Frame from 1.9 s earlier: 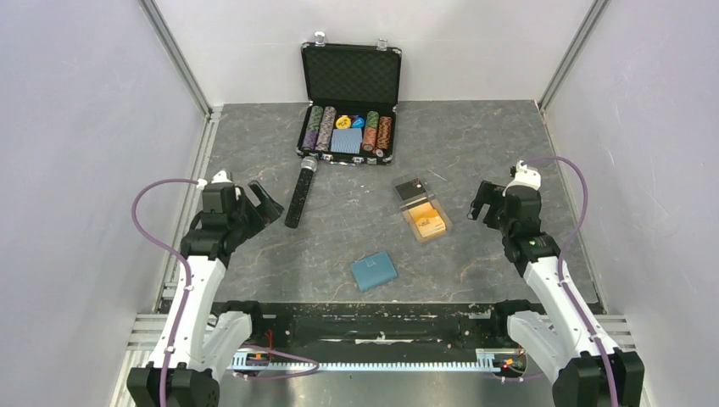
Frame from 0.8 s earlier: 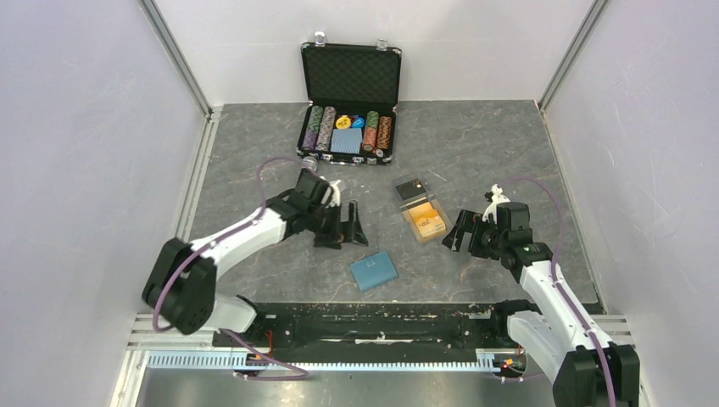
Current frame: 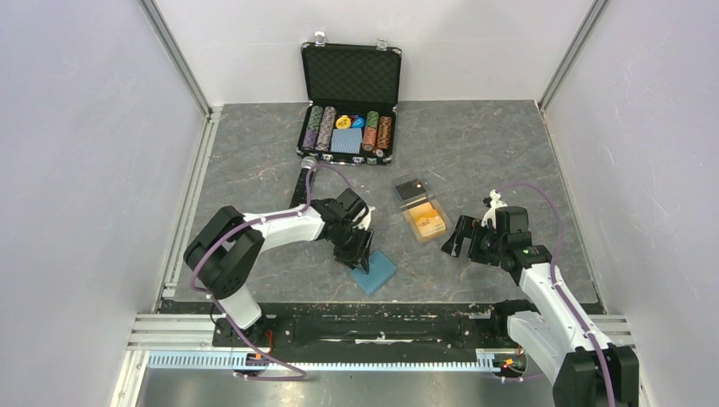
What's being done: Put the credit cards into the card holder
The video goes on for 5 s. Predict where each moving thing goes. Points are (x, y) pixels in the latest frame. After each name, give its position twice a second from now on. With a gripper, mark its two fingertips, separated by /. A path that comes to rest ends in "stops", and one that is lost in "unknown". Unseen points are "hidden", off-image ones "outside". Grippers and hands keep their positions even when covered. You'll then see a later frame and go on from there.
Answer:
blue card holder wallet: (373, 273) (381, 268) (392, 248) (397, 236) (399, 236) (412, 232) (416, 230) (413, 229) (414, 230) hidden (375, 233)
robot's left gripper: (359, 269)/(367, 271) (369, 269)/(369, 269) (380, 250)/(380, 250) (387, 239)/(387, 239) (372, 242)/(390, 240) (379, 232)/(404, 243) (397, 245)/(420, 264) (397, 240)/(413, 255) (403, 243)/(405, 245) (388, 240)/(389, 240) (367, 238)/(369, 238)
robot's right gripper: (443, 247)/(469, 253) (441, 248)/(466, 254) (419, 240)/(438, 243) (403, 238)/(406, 239) (405, 239)/(405, 239) (408, 236)/(408, 236) (409, 240)/(409, 240) (407, 240)/(407, 240) (405, 236)/(409, 240) (404, 230)/(422, 240) (396, 235)/(416, 242)

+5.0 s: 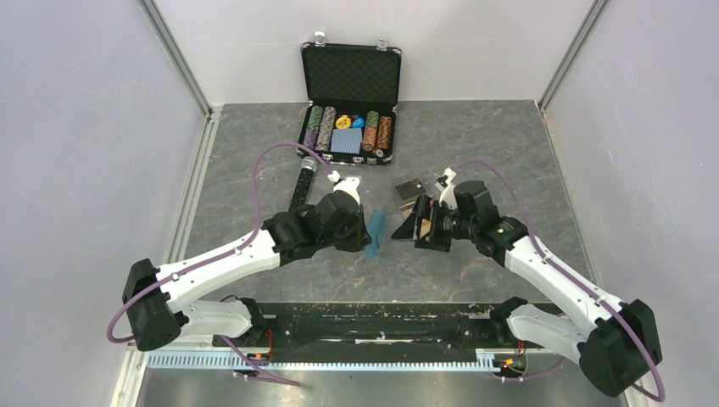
robot's left gripper: (369, 239)/(370, 239) (370, 243)/(371, 243) (372, 246)/(373, 246) (374, 247)/(375, 247) (363, 246)/(363, 246) (365, 248)/(365, 248) (364, 248)/(365, 248) (363, 247)/(363, 247) (363, 247)/(363, 247) (362, 247)/(363, 246) (348, 233)/(371, 231)
robot's right gripper: (393, 236)/(414, 243) (375, 243)/(397, 246) (382, 243)/(397, 244) (398, 249)/(405, 249) (396, 243)/(414, 242) (379, 244)/(391, 243) (383, 259)/(391, 259) (376, 253)/(388, 254) (380, 250)/(388, 251) (381, 254)/(381, 254) (376, 226)/(376, 226)

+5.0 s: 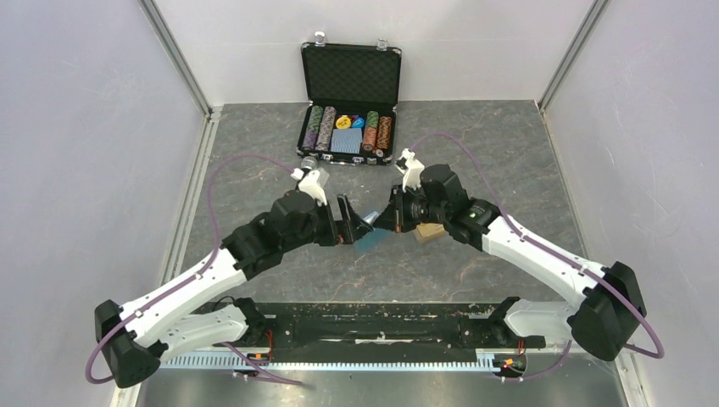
blue card holder wallet: (372, 232) (364, 238) (363, 247) (361, 254) (365, 252) (370, 250) (368, 257) (368, 257) (371, 256) (377, 256) (383, 244)
robot's left gripper: (346, 228)/(371, 227) (328, 212)/(357, 221) (348, 218)/(370, 236) (341, 214)/(363, 234) (335, 212)/(351, 242) (357, 212)/(367, 244) (363, 215)/(372, 246) (368, 239)/(368, 239) (372, 241)/(372, 241) (373, 230)/(379, 244) (335, 213)/(358, 226)
robot's right gripper: (375, 223)/(375, 223) (376, 219)/(376, 219) (365, 225)/(365, 225) (367, 225)/(367, 225) (371, 231)/(371, 231) (371, 234)/(371, 234) (368, 234)/(368, 234) (368, 225)/(369, 221) (386, 229)/(390, 214) (376, 236)/(376, 236) (387, 214)/(387, 214)

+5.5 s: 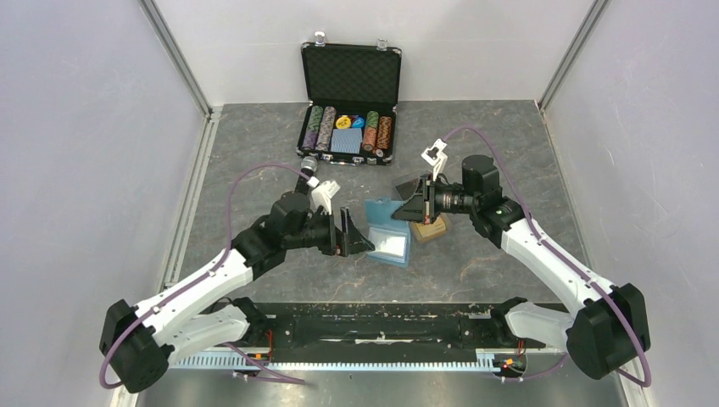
blue card holder wallet: (388, 233) (388, 233) (388, 235) (387, 240) (387, 243) (386, 247) (384, 250) (380, 256) (379, 268) (385, 266) (404, 240)
robot's left gripper: (357, 243)/(373, 245) (367, 242)/(381, 243) (375, 236)/(383, 237) (373, 225)/(383, 226) (375, 225)/(384, 228) (364, 227)/(380, 232) (373, 231)/(380, 235) (372, 236)/(372, 236) (373, 247)/(373, 247) (377, 250)/(377, 250) (374, 238)/(384, 238)
robot's right gripper: (393, 214)/(393, 214) (393, 214)/(393, 214) (393, 216)/(393, 216) (393, 224)/(393, 224) (393, 227)/(393, 227) (392, 227)/(392, 227) (391, 232)/(391, 232) (395, 236)/(402, 239) (399, 245)/(411, 239) (387, 257)/(391, 253) (405, 233)/(405, 233)

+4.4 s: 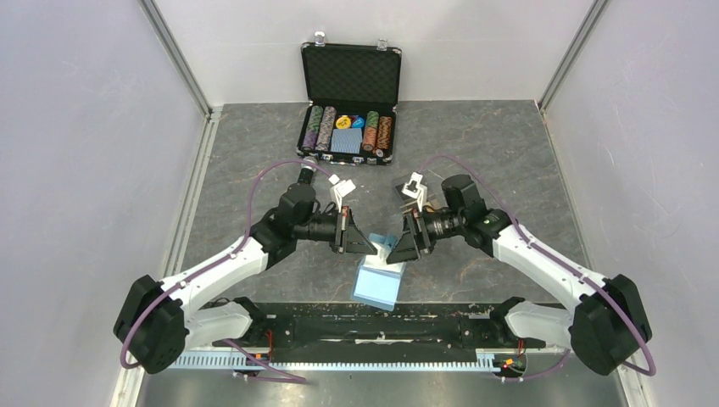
blue card holder wallet: (380, 272) (399, 247) (431, 223) (444, 220) (449, 220) (446, 223) (439, 233) (430, 251) (422, 266) stops
clear plastic box of orange and black cards: (422, 210) (422, 210) (422, 210) (422, 210) (421, 212) (405, 223) (371, 238) (359, 243) (348, 246) stops
robot's left gripper: (377, 250)/(377, 250) (373, 242)/(381, 243) (391, 221)/(404, 217) (395, 215)/(411, 210) (404, 211)/(411, 210) (394, 214)/(394, 214) (357, 225)/(357, 225) (340, 226)/(344, 232) (366, 218)/(378, 233) (398, 249)/(411, 263) (416, 265)/(418, 267)
robot's right gripper: (388, 259)/(395, 251) (394, 244)/(394, 244) (442, 215)/(442, 215) (461, 208)/(461, 208) (461, 213)/(461, 213) (459, 214)/(459, 214) (445, 225)/(445, 225) (434, 254)/(434, 254) (432, 260)/(441, 264) (436, 252)/(460, 256) (437, 247)/(437, 247)

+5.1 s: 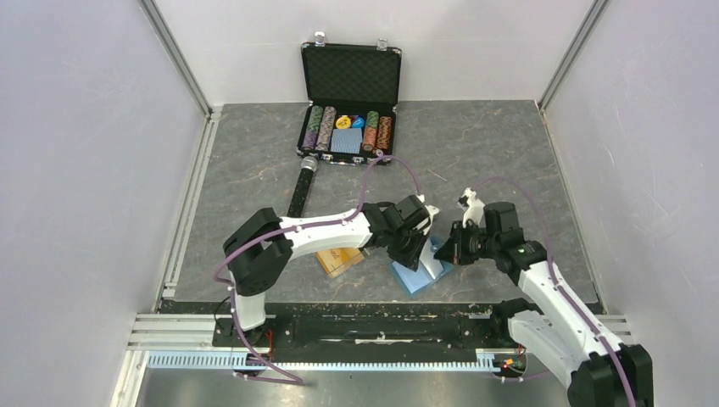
robot's left gripper: (416, 268)/(416, 268) (415, 279)/(415, 279) (414, 277)/(414, 277) (409, 268)/(409, 268) (400, 256)/(406, 260) (350, 239)/(366, 241) (306, 246)/(326, 245) (306, 261)/(323, 261) (307, 243)/(328, 244) (310, 235)/(332, 235) (339, 250)/(360, 251)
robot's right gripper: (434, 255)/(434, 255) (439, 266)/(439, 266) (438, 267)/(438, 267) (432, 283)/(432, 283) (436, 271)/(436, 271) (423, 250)/(428, 251) (378, 228)/(389, 229) (378, 245)/(382, 246) (379, 251)/(395, 250) (423, 263)/(426, 262) (446, 276)/(446, 276)

